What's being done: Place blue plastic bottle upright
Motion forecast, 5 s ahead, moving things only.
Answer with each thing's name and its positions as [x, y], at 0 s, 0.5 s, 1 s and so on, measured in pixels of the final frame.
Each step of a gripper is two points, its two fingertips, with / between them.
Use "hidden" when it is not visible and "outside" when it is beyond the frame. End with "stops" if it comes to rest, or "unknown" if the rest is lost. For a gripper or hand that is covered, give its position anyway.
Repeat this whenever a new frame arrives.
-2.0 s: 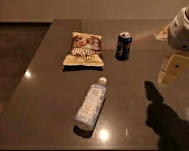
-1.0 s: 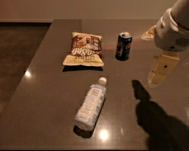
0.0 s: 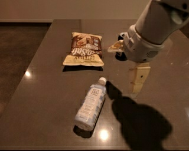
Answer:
clear plastic bottle with blue label: [91, 105] [91, 105] [91, 105] [91, 105] [91, 105] [92, 105] [96, 105] [104, 92] [110, 75] [112, 69] [114, 67]
robot gripper: [108, 50]/[133, 97] [93, 61]/[126, 104] [84, 70]/[122, 108] [77, 80]/[120, 112] [74, 86]/[123, 112] [82, 90]/[118, 110] [92, 94]/[112, 105] [100, 81]/[119, 92] [104, 65]/[124, 77] [104, 59]/[124, 70] [104, 57]/[126, 67]

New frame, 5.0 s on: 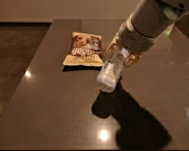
clear plastic bottle with blue label: [114, 67] [115, 64] [116, 60] [114, 57] [112, 55] [109, 53] [103, 51] [105, 53] [110, 55] [115, 60] [119, 68]
robot gripper: [104, 57]/[126, 67] [106, 54]/[127, 65] [107, 52]/[127, 60] [104, 50]/[124, 57] [102, 47]/[122, 54] [99, 45]/[119, 52] [94, 44]/[113, 49] [95, 50]/[115, 47] [99, 55]/[120, 48] [104, 60]/[125, 52] [109, 67]/[130, 60]

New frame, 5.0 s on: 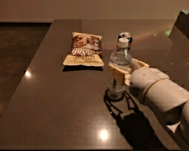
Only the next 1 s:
clear plastic bottle with blue label: [119, 68] [119, 72] [118, 73]
robot gripper: [109, 67]/[130, 60] [108, 71]/[131, 65] [107, 71]/[133, 65]

